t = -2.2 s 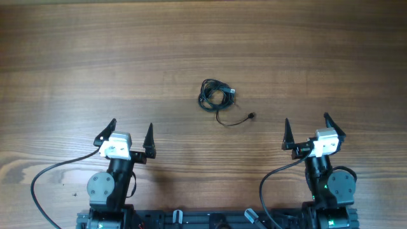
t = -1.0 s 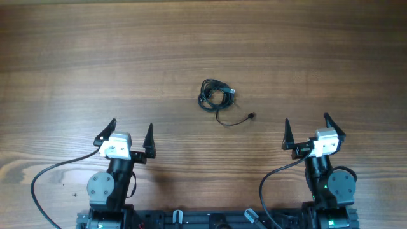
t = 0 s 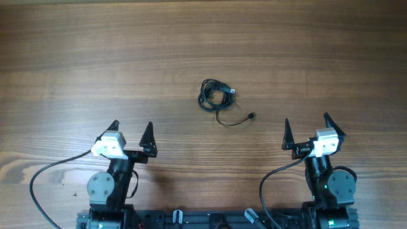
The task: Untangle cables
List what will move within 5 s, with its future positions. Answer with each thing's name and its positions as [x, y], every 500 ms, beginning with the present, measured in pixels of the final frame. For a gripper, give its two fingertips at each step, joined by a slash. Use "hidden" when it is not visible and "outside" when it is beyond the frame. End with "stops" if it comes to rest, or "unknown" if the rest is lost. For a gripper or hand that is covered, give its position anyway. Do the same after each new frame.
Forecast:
thin black cable: [218, 97] [218, 97] [218, 97] [218, 97] [218, 97] [218, 97] [218, 98] [223, 98] [226, 99] [226, 110] [227, 108]
black USB cable bundle: [218, 98] [218, 98] [218, 98] [218, 98] [218, 98] [218, 98] [219, 98] [223, 99] [225, 101] [224, 116] [223, 116]
robot's left gripper: [118, 121]/[149, 123] [120, 124]/[148, 122] [120, 122]/[148, 115] [119, 118]/[148, 107] [129, 83]/[157, 71] [186, 85]/[212, 81] [200, 94]/[209, 93] [211, 102]/[211, 102] [221, 92]/[222, 92] [205, 104]/[218, 103] [191, 129]/[217, 114]
robot's right gripper: [287, 119]/[323, 114] [279, 123]/[312, 118] [279, 115]/[310, 112] [275, 107]/[306, 105] [270, 107]/[300, 105] [270, 107]/[300, 105] [270, 107]/[300, 106] [270, 107]/[300, 107] [253, 107]/[277, 109] [245, 108]/[264, 112] [259, 112]/[284, 118]

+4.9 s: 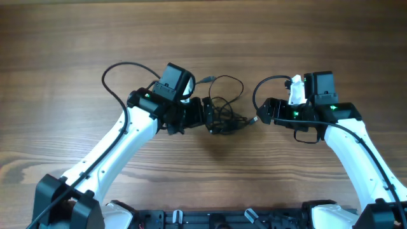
thin black cable: [226, 108] [227, 108] [228, 108] [228, 108] [229, 108] [233, 104] [235, 102] [235, 101] [234, 101] [238, 101] [234, 99]
black USB cable bundle: [223, 116] [224, 117] [225, 117] [225, 117] [226, 118] [230, 108] [233, 103] [233, 105] [233, 107] [235, 107] [232, 105]
robot's left gripper: [188, 125]/[216, 116] [207, 132]/[229, 114] [208, 117]/[234, 125] [212, 108]/[238, 124] [211, 125]/[232, 143] [217, 118]/[219, 119] [236, 100]/[236, 100] [241, 112]/[241, 112] [228, 118]/[228, 118] [187, 101]/[193, 96] [210, 112]/[220, 108]
robot's right gripper: [259, 112]/[283, 118] [261, 113]/[286, 119] [261, 114]/[287, 120] [261, 114]/[287, 120] [273, 108]/[297, 123] [273, 110]/[297, 125] [254, 104]/[272, 109] [258, 108]/[259, 109] [259, 118]/[259, 118] [280, 116]/[280, 116] [252, 107]/[253, 107]

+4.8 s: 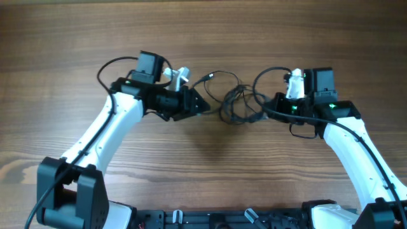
thin black cable: [235, 99] [231, 99] [234, 100] [237, 99] [235, 93] [234, 87] [234, 86] [232, 91] [234, 96] stops
black USB cable bundle: [233, 105] [230, 105] [233, 107] [235, 108] [233, 101] [231, 94] [231, 91] [227, 95] [230, 101] stops
robot's left gripper: [200, 112]/[209, 108] [212, 113]/[221, 108] [222, 122]/[236, 117] [228, 133]/[228, 133] [202, 108]/[214, 103] [210, 122]/[230, 116] [216, 111]/[231, 103] [187, 108]/[201, 100] [195, 107]/[214, 94] [203, 110]/[220, 96] [200, 113]/[218, 98]
robot's right gripper: [263, 107]/[263, 107] [245, 103]/[245, 103] [241, 91]/[241, 91] [247, 94]/[247, 94] [260, 108]/[260, 108] [245, 83]/[245, 83] [244, 84]/[244, 84] [243, 87]/[243, 88] [242, 98]/[242, 98] stops

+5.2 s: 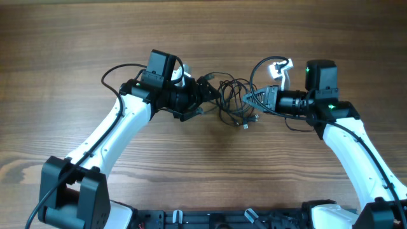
thin black cable: [234, 97] [234, 97] [234, 98] [231, 99] [215, 99] [197, 105] [202, 119] [197, 120] [192, 118] [193, 117] [199, 110]
black USB cable bundle: [231, 102] [231, 102] [232, 104] [227, 104] [207, 101] [185, 106] [188, 119] [188, 122] [187, 122] [187, 122] [188, 118]
robot's left gripper: [203, 110]/[220, 96] [208, 107]/[224, 93] [215, 119]/[235, 109] [215, 110]/[215, 110] [178, 60]/[178, 60] [208, 96]/[219, 96] [190, 96]/[208, 94] [169, 100]/[188, 93] [140, 110]/[161, 96] [139, 116]/[161, 100] [143, 118]/[168, 100]
robot's right gripper: [244, 98]/[244, 99] [244, 98]/[244, 99] [244, 98]/[244, 99] [244, 100]/[244, 101] [267, 113]/[281, 122] [260, 107]/[276, 116] [241, 104]/[254, 107] [225, 109]/[239, 109] [201, 120]/[217, 113] [209, 117]/[209, 117] [219, 84]/[219, 84]

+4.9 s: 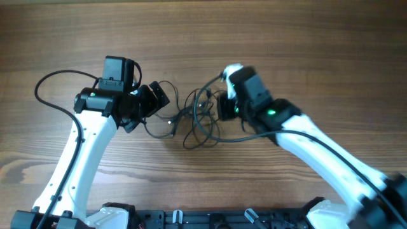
thin black cable: [197, 114] [207, 85] [207, 64] [214, 80] [218, 83] [218, 83] [217, 83] [215, 83] [248, 97] [277, 99] [277, 97]
black USB cable bundle: [187, 120] [190, 111] [188, 109] [188, 112] [188, 112] [190, 112] [192, 112] [189, 109] [176, 112] [192, 119] [196, 121]
robot's left gripper: [142, 118]/[167, 99] [153, 116]/[180, 100] [163, 114]/[188, 98] [172, 108]/[194, 93] [192, 121]/[209, 105] [197, 138]/[216, 112] [198, 136]/[212, 108] [165, 131]/[175, 105] [129, 139]/[134, 112] [154, 122]/[167, 96] [190, 127]/[216, 115]
robot's right gripper: [219, 100]/[219, 100] [225, 66]/[225, 66] [219, 31]/[220, 31] [225, 55]/[226, 55] [227, 56]/[227, 56] [227, 57]/[227, 57] [227, 58]/[228, 58] [228, 62]/[229, 62] [300, 85]/[300, 85] [327, 87]/[327, 87] [321, 87]/[321, 87]

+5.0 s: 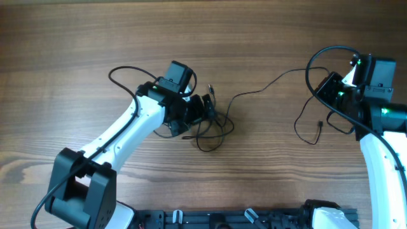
thin black cable: [277, 97] [277, 97] [277, 102] [321, 113] [296, 101] [293, 102] [280, 102] [242, 101] [237, 85] [256, 89] [311, 96]
black USB cable bundle: [196, 121] [198, 122] [200, 122] [182, 118] [193, 120] [193, 121] [191, 120] [188, 117] [191, 115] stops
robot's left gripper: [190, 127]/[216, 115] [196, 138]/[215, 130] [179, 137]/[179, 137] [119, 131]/[119, 131] [157, 121]/[158, 121] [162, 122]/[163, 122] stops
robot's right gripper: [321, 87]/[321, 87] [321, 87]/[321, 87] [333, 91]/[333, 91] [388, 110]/[388, 110] [329, 76]/[346, 95] [245, 101]/[263, 107] [229, 106]/[229, 106] [195, 89]/[195, 89] [230, 61]/[230, 61] [256, 80]/[256, 80] [352, 108]/[352, 108]

